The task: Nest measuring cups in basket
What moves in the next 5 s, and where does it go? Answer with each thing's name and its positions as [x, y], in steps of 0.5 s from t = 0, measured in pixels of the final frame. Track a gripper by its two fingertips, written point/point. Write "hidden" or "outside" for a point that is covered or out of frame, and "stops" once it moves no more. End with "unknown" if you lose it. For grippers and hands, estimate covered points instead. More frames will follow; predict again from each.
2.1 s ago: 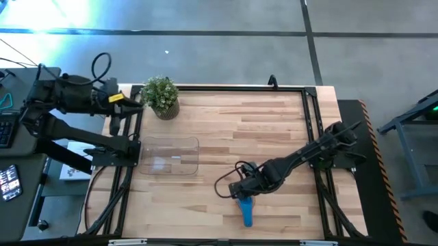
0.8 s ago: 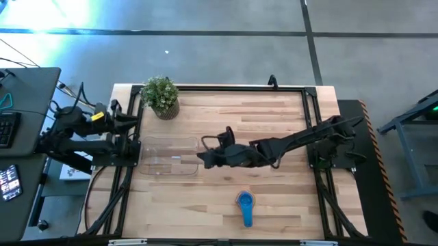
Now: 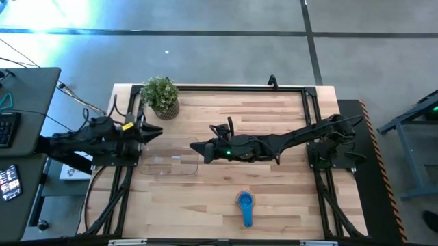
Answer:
robot's left gripper: [163, 130]/[162, 133] [168, 132]/[168, 135] [170, 134]/[170, 137] [169, 133]/[170, 136] [164, 119]/[165, 121] stops
robot's right gripper: [190, 145]/[191, 144] [189, 147]/[190, 147] [190, 148]/[191, 148] [192, 148]/[193, 147] [192, 149]/[193, 149] [193, 152]/[194, 151] [210, 154]/[211, 153] [240, 158]/[240, 158] [259, 151]/[259, 151] [259, 164]/[259, 163] [245, 183]/[245, 183]

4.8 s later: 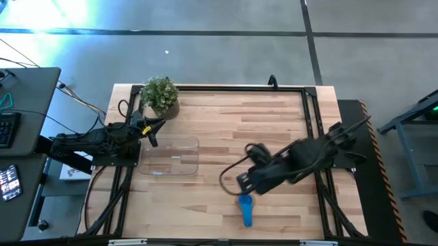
robot's right gripper: [249, 175]/[249, 175] [244, 195]/[244, 195] [249, 208]/[249, 208] [248, 210]/[253, 209] [242, 217]/[251, 215] [241, 216]/[257, 212] [240, 213]/[255, 209] [240, 213]/[255, 211] [243, 213]/[250, 212] stops

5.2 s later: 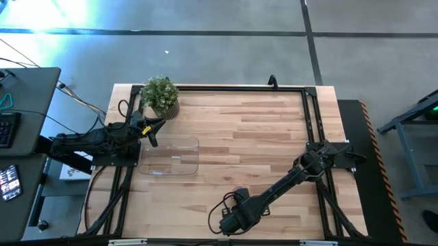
nested measuring cups with blue top cup: [240, 202] [239, 202] hidden hidden hidden [225, 191] hidden hidden hidden hidden hidden
robot's right gripper: [241, 212]/[247, 211] [241, 212]/[246, 211] [234, 207]/[240, 205] [232, 204]/[238, 201] [231, 201]/[236, 199] [229, 202]/[234, 200] [228, 202]/[234, 200] stops

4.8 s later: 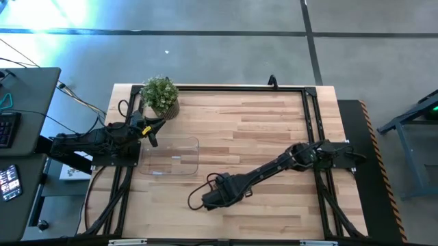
nested measuring cups with blue top cup: hidden [222, 190] [220, 184] [213, 175] [201, 163] [190, 150] [184, 139] [182, 140] stops
robot's right gripper: [225, 200]/[231, 198] [225, 201]/[230, 199] [221, 198]/[226, 195] [216, 185]/[221, 182] [208, 173]/[212, 170] [195, 163]/[198, 159] [186, 148]/[190, 144] [184, 155]/[188, 152] [183, 159]/[187, 156] [182, 159]/[186, 156] [185, 156]/[189, 153]

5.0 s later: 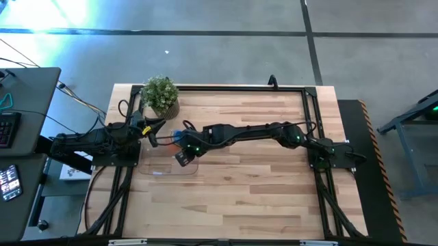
nested measuring cups with blue top cup: [185, 142] [184, 141] [183, 140] [183, 149] [190, 152] [190, 154] [191, 156] stops
clear plastic basket: [169, 156] [169, 156] [169, 156] [169, 156] [181, 156] [182, 156] [184, 157] stops
robot's right gripper: [185, 156]/[189, 153] [186, 156]/[189, 153] [185, 153]/[189, 149] [185, 161]/[189, 157] [196, 161]/[200, 157] [197, 162]/[200, 158] [198, 163]/[202, 159] [198, 164]/[202, 160] [197, 165]/[202, 160] [196, 165]/[201, 160] [189, 158]/[194, 153]

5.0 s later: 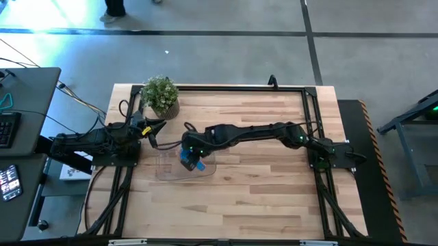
robot's right gripper: [189, 158]/[194, 153] [190, 135]/[194, 127] [222, 120]/[224, 111] [258, 123]/[260, 115] [271, 128]/[273, 121] [272, 132]/[274, 126] stops

